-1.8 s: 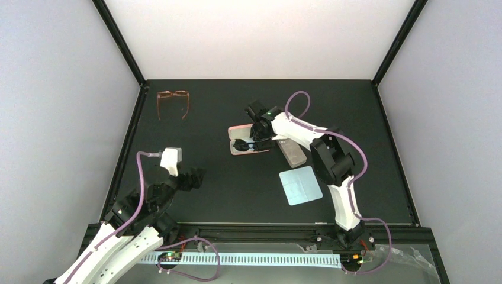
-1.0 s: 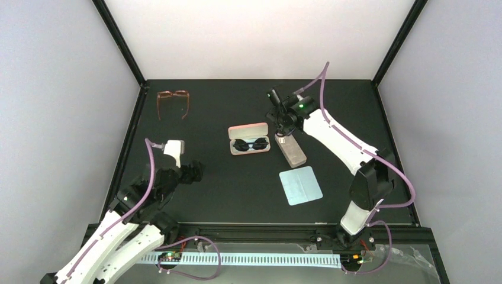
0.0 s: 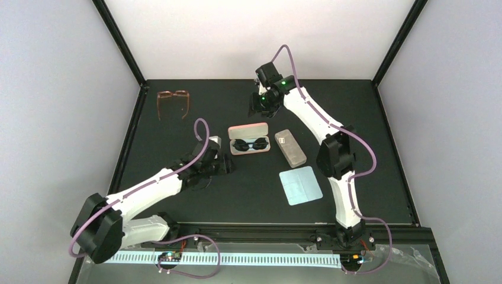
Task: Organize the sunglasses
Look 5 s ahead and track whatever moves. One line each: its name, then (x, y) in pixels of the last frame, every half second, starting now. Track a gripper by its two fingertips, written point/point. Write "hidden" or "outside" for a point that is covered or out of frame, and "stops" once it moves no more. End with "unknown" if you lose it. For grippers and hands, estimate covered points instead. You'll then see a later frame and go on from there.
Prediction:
pink glasses case: (249, 139) (249, 139) (249, 139) (250, 141) (252, 143) (254, 144) (255, 146) (256, 150) (254, 156) (255, 159) (253, 160)
black sunglasses: (251, 145) (251, 145) (251, 145) (251, 146) (253, 148) (254, 149) (254, 150) (254, 154) (253, 157) stops
robot's left gripper: (218, 163)/(234, 161) (234, 161)/(244, 161) (243, 154)/(250, 155) (246, 150)/(249, 151) (247, 149)/(248, 150) (247, 150)/(248, 150) (247, 150)/(248, 150) (244, 152)/(246, 152) stops
robot's right gripper: (250, 109)/(261, 110) (249, 111)/(255, 111) (249, 117)/(252, 117) (249, 123)/(252, 123) (251, 127)/(254, 127) (254, 130)/(256, 130) (257, 132)/(258, 132) (264, 142)/(264, 142) (266, 149)/(269, 149) (265, 148)/(269, 148) (260, 152)/(263, 152)

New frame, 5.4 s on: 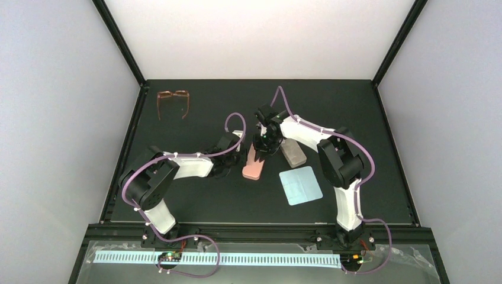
robot's left gripper: (245, 154)/(246, 154) (233, 148)/(243, 150) (202, 133)/(224, 136) (179, 152)/(205, 154) (182, 160)/(207, 162) (184, 159)/(209, 162) (184, 159)/(209, 162) (182, 158)/(207, 161) (210, 142)/(234, 143) (267, 133)/(289, 138) (272, 140)/(293, 145)
robot's right gripper: (256, 154)/(259, 155) (258, 144)/(262, 145) (270, 133)/(289, 131) (277, 139)/(299, 136) (280, 148)/(302, 144) (282, 148)/(296, 146) (277, 146)/(296, 147) (277, 149)/(293, 150) (281, 141)/(302, 144) (320, 144)/(345, 154) (320, 149)/(345, 158)

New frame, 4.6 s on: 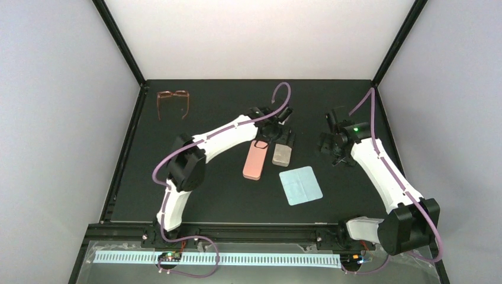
grey glasses case: (283, 147) (283, 147) (283, 147) (285, 147) (284, 144) (277, 134) (261, 145) (248, 154) (251, 153) stops
robot's left gripper: (271, 135)/(293, 140) (273, 140)/(294, 145) (277, 143)/(296, 148) (277, 145)/(293, 150) (278, 144)/(292, 148) (265, 110)/(279, 110) (244, 131)/(257, 132) (241, 149)/(254, 151) (244, 151)/(260, 155) stops
robot's right gripper: (322, 148)/(346, 158) (320, 151)/(345, 160) (318, 152)/(343, 161) (318, 154)/(342, 162) (318, 152)/(343, 160) (309, 125)/(332, 135) (291, 118)/(307, 131) (291, 134)/(308, 147) stops

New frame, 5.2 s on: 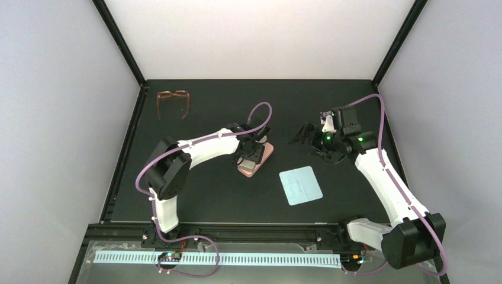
grey glasses case: (253, 153) (253, 153) (253, 153) (232, 146) (176, 136) (166, 136) stops
robot's left gripper: (244, 152)/(258, 157) (244, 150)/(258, 155) (244, 151)/(259, 156) (245, 152)/(258, 156) (253, 138)/(260, 140) (235, 140)/(255, 145) (233, 139)/(256, 144) (233, 138)/(256, 144) (224, 137)/(247, 143) (190, 136)/(215, 140) (173, 138)/(195, 141)
robot's right gripper: (293, 136)/(311, 146) (293, 135)/(310, 146) (293, 137)/(310, 148) (293, 138)/(311, 149) (293, 134)/(310, 145) (292, 135)/(309, 146) (292, 136)/(309, 147) (293, 131)/(311, 141) (306, 114)/(327, 123) (341, 115)/(367, 126) (340, 139)/(365, 146)

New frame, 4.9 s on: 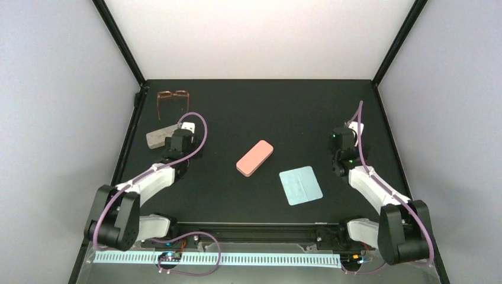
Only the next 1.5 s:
robot's left gripper: (174, 138)/(196, 141) (171, 125)/(193, 128) stops
robot's right gripper: (339, 137)/(363, 143) (339, 127)/(362, 133) (327, 129)/(351, 129) (327, 128)/(351, 128)

